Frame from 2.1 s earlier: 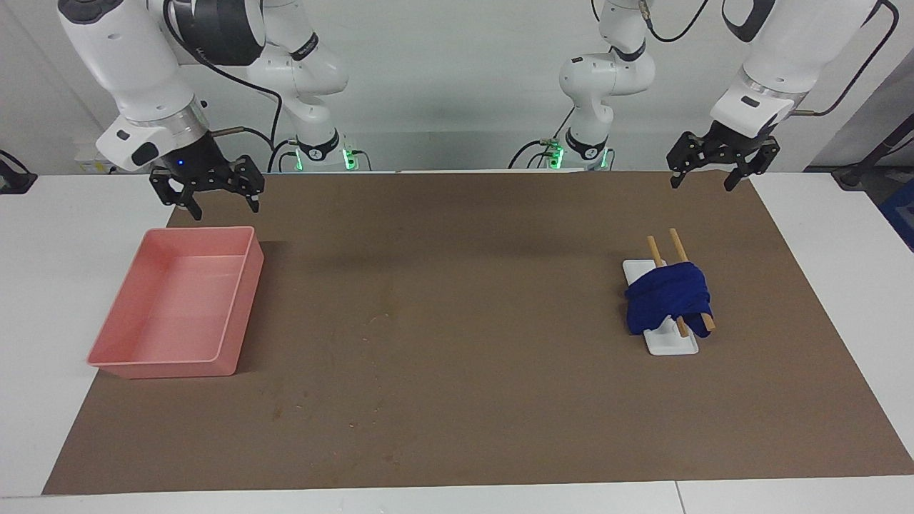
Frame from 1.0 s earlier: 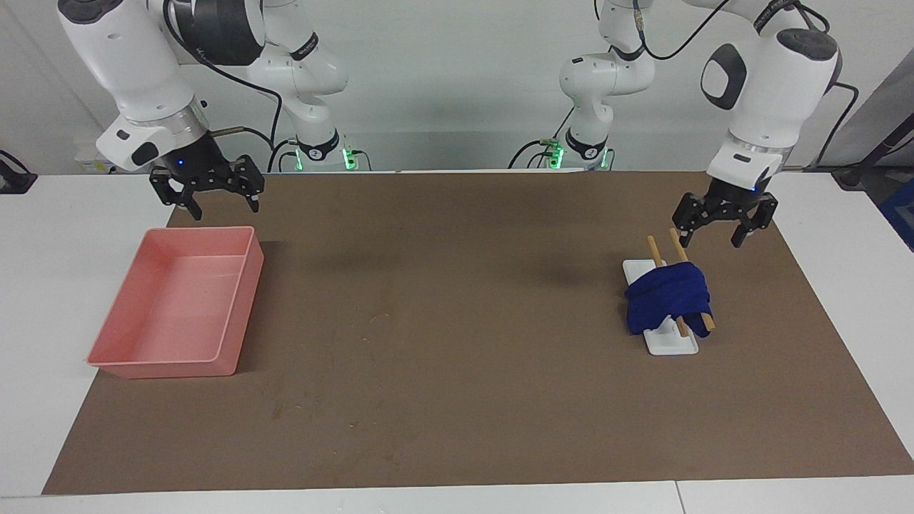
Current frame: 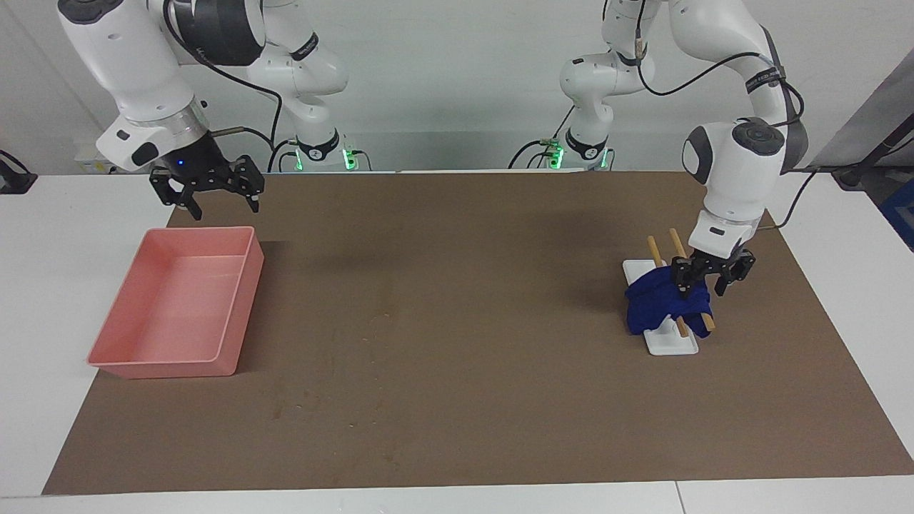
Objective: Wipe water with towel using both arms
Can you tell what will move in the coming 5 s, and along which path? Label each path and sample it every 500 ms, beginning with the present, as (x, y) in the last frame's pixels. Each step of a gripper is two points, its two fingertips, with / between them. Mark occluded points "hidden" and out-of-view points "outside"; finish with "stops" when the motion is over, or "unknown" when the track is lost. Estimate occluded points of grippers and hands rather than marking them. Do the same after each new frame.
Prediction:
dark blue towel: (668, 298) (669, 298) (668, 296) (644, 275) (542, 257) (490, 250) (468, 249) (446, 244) (433, 245) (424, 240) (415, 242)
robot's left gripper: (687, 297)/(718, 293) (696, 296)/(707, 294) (700, 288)/(705, 287) (655, 262)/(657, 260) (572, 241)/(571, 238) (501, 227)/(500, 223) (488, 232)/(487, 228) (465, 225)/(463, 222) (446, 223)/(444, 220) (440, 223)/(438, 220) (445, 229)/(439, 216)
robot's right gripper: (202, 215)/(254, 209) (202, 215)/(254, 209) (202, 215)/(254, 209) (202, 215)/(254, 209) (206, 214)/(259, 207) (257, 217)/(308, 206) (355, 203)/(389, 207) (416, 217)/(429, 233) (425, 224)/(439, 243) (428, 233)/(437, 238) (422, 235)/(428, 236)

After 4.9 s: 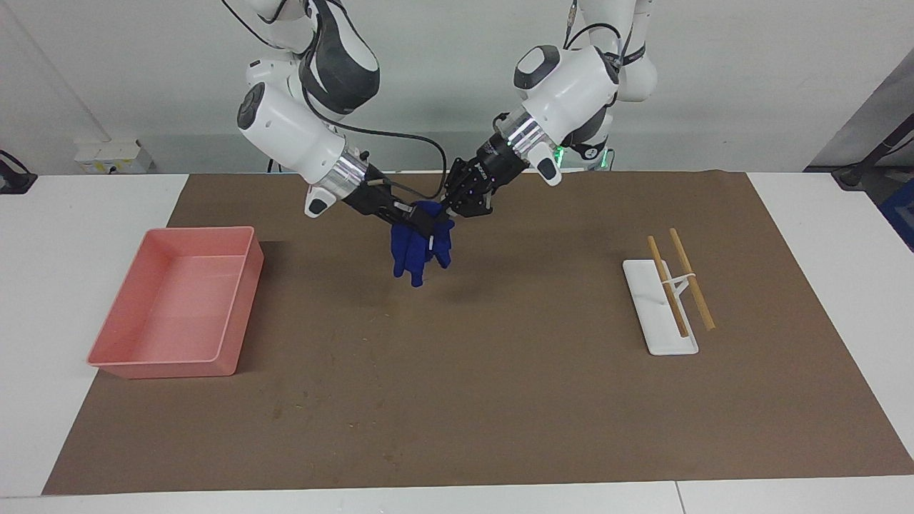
dark blue towel: (421, 240) (392, 250) (367, 271) (380, 288) (377, 297) (370, 331) (340, 365) (332, 374) (347, 381) (387, 378) (408, 367)
robot's left gripper: (439, 224)/(436, 218) (489, 247)/(477, 222) (531, 256)/(553, 245) (591, 255)/(637, 248) (646, 234)/(699, 234) (664, 216)/(717, 219) stops
robot's right gripper: (423, 235)/(430, 236) (393, 241)/(401, 240) (367, 264)/(375, 262) (389, 279)/(397, 278) (386, 301)/(393, 299) (383, 327)/(390, 325) (350, 356)/(359, 353) (339, 367)/(347, 364) (357, 376)/(365, 374) (396, 373)/(405, 371) (430, 354)/(438, 352)

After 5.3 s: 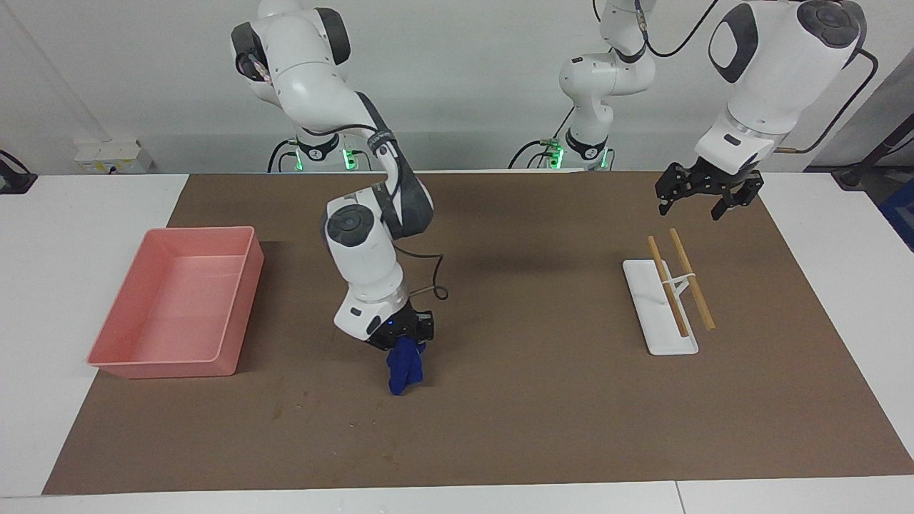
dark blue towel: (406, 364) (298, 335) (190, 306) (203, 306) (212, 306) stops
robot's right gripper: (404, 353)/(413, 351) (294, 298)/(304, 294) (184, 292)/(194, 287) (185, 294)/(204, 282) (186, 267)/(236, 243) (258, 186)/(308, 174) (246, 193)/(297, 183) (254, 199)/(308, 189) (259, 194)/(312, 185) (252, 192)/(305, 183) (252, 192)/(305, 184)

